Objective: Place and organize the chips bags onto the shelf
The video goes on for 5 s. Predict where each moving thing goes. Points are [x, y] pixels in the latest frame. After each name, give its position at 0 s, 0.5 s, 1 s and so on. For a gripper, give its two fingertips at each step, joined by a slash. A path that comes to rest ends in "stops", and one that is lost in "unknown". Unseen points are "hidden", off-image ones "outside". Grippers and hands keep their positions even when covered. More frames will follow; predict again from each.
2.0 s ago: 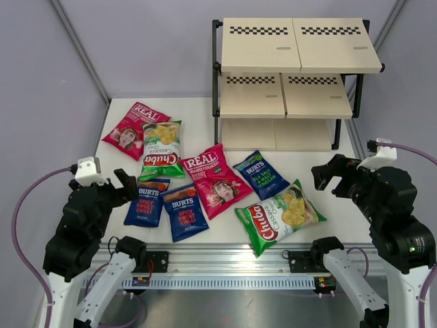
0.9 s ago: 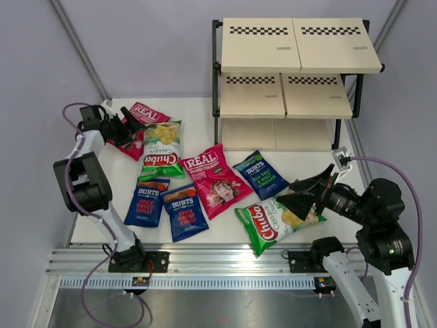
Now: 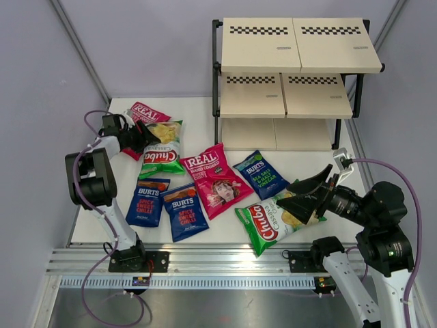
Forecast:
green Chuba cassava chips bag: [161, 149] [160, 146] [154, 127] [160, 139] [169, 158] [171, 159] [171, 156] [171, 155] [181, 159] [204, 169] [238, 158]
robot's left gripper: [152, 147]/[160, 141] [152, 142]/[156, 137] [144, 121]/[147, 116] [151, 135]/[153, 130] [157, 159]/[157, 154] [159, 159]/[159, 155] [161, 157]/[160, 154] [162, 155]/[161, 152] [166, 158]/[163, 154] [160, 156]/[168, 151] [150, 160]/[169, 157]
robot's right gripper: [278, 200]/[287, 186] [276, 197]/[284, 185] [271, 187]/[278, 180] [226, 182]/[233, 181] [178, 214]/[188, 199] [185, 194]/[202, 183] [187, 190]/[204, 175] [180, 190]/[195, 175] [186, 190]/[193, 180] [218, 198]/[223, 191] [243, 179]/[248, 177]

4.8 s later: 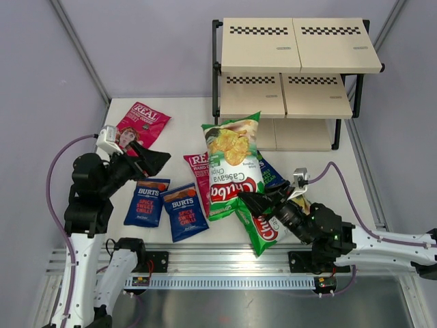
green Chuba cassava chips bag: [234, 165] [244, 146] [253, 127] [255, 108] [255, 92] [252, 86] [253, 88] [254, 91] [254, 89] stops
robot's left gripper: [152, 158]/[169, 153] [152, 170]/[171, 167] [153, 173]/[172, 172] [154, 174]/[173, 175] [154, 175]/[174, 176] [154, 175]/[173, 177] [155, 175]/[174, 177] [155, 175]/[174, 177] [157, 174]/[175, 177] [211, 187]/[227, 194] [253, 189]/[268, 201]
robot's right gripper: [238, 192]/[243, 187] [250, 163]/[255, 163] [255, 143]/[258, 145] [267, 115]/[268, 118] [260, 102]/[261, 106] [258, 95]/[259, 100] [265, 100]/[269, 110] [269, 108]/[270, 112] [269, 102]/[272, 112] [298, 144]/[311, 152] [293, 197]/[310, 192]

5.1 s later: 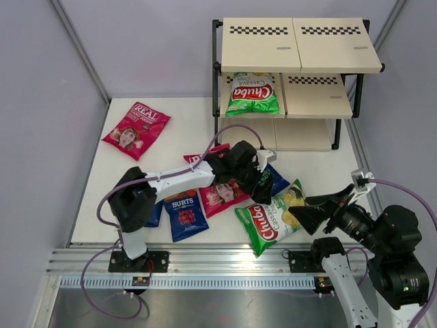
green Chuba cassava chips bag: [279, 217] [281, 219] [279, 217] [264, 194] [240, 161] [242, 135] [265, 138] [271, 139] [272, 140] [276, 142] [279, 148]
robot's left gripper: [256, 190]/[270, 202] [263, 209]/[275, 220] [268, 216]/[273, 219] [253, 206]/[258, 209] [229, 170]/[232, 170] [234, 150]/[235, 149] [260, 157]/[260, 157] [266, 158]/[266, 157] [266, 160]/[266, 159] [257, 169]/[261, 166] [208, 181]/[223, 174]
robot's right gripper: [291, 206]/[306, 198] [289, 222]/[302, 207] [289, 226]/[302, 210] [290, 211]/[305, 203] [279, 198]/[281, 193] [278, 186]/[276, 178] [282, 180]/[280, 170] [287, 176]/[285, 165] [286, 171]/[285, 166] [286, 169]/[286, 166] [285, 169]/[285, 169]

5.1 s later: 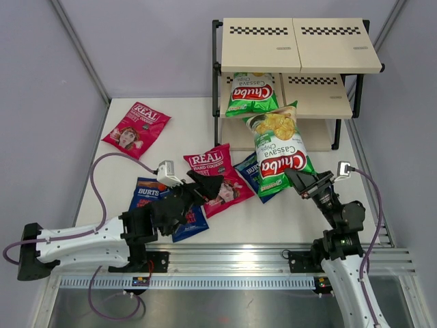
green Chuba cassava chips bag: [279, 149] [287, 143] [297, 131] [313, 114] [324, 96] [323, 90] [318, 85] stops
robot's left gripper: [204, 182]/[221, 175] [194, 191]/[216, 191] [196, 196]/[219, 197] [191, 202]/[213, 207] [190, 202]/[212, 210] [190, 202]/[212, 211] [187, 200]/[208, 209] [186, 200]/[207, 209] [166, 189]/[191, 189] [165, 180]/[188, 177] [154, 203]/[177, 195]
robot's right gripper: [286, 168]/[285, 169] [289, 160]/[288, 162] [295, 150]/[294, 153] [310, 132]/[310, 136] [326, 112]/[325, 118] [326, 104]/[325, 110] [318, 95]/[317, 109] [323, 104]/[322, 111] [322, 99]/[321, 112] [332, 108]/[337, 127] [297, 146]/[306, 154]

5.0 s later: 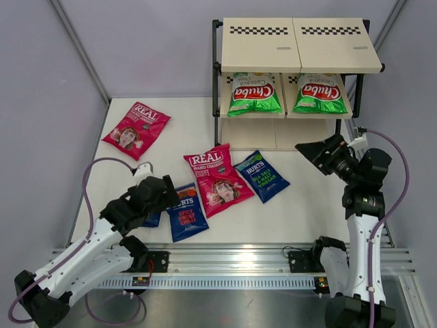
blue Burts spicy sweet chilli bag: [184, 212] [184, 212] [184, 212] [181, 207] [180, 182] [190, 155] [205, 150] [213, 151] [216, 152] [241, 121] [272, 82]
robot's left gripper: [154, 203]/[177, 195] [163, 218]/[179, 209] [172, 214]/[177, 211] [174, 206]/[174, 206] [169, 185]/[169, 185] [178, 155]/[178, 155] [195, 155]/[194, 155] [203, 158]/[203, 158] [205, 159]/[205, 159] [185, 162]/[187, 151] [164, 176]/[184, 172]
robot's right gripper: [297, 146]/[306, 154] [277, 159]/[284, 161] [276, 158]/[282, 159] [274, 161]/[280, 163] [244, 182]/[249, 183] [219, 199]/[222, 192] [213, 188]/[219, 176] [219, 175]/[227, 162] [220, 169]/[223, 165] [236, 160]/[238, 159] [268, 92]/[271, 94]

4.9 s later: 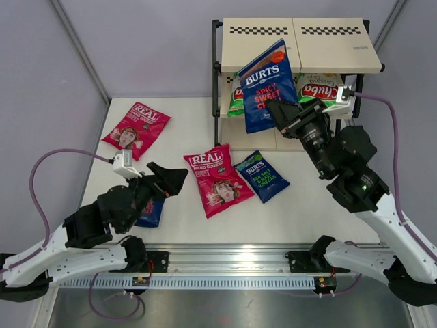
blue Burts spicy sweet chilli bag: [268, 87] [297, 38] [326, 31] [335, 33] [344, 36] [348, 37] stops
robot's left gripper: [167, 174]/[186, 169] [152, 181]/[175, 181] [143, 185]/[167, 188] [142, 189]/[166, 192] [141, 189]/[164, 193] [140, 190]/[164, 193] [160, 188]/[184, 190] [196, 186]/[220, 182] [226, 172]/[249, 163] [236, 175]/[252, 167] [244, 180]/[255, 173]
robot's right gripper: [268, 100]/[270, 101] [295, 47]/[298, 49] [325, 35]/[327, 38] [342, 37]/[346, 43] [347, 37]/[361, 49] [357, 38]/[376, 53] [355, 63]/[378, 79] [311, 130]/[325, 143] [305, 158]/[318, 168] [303, 164]/[317, 173] [300, 167]/[313, 175]

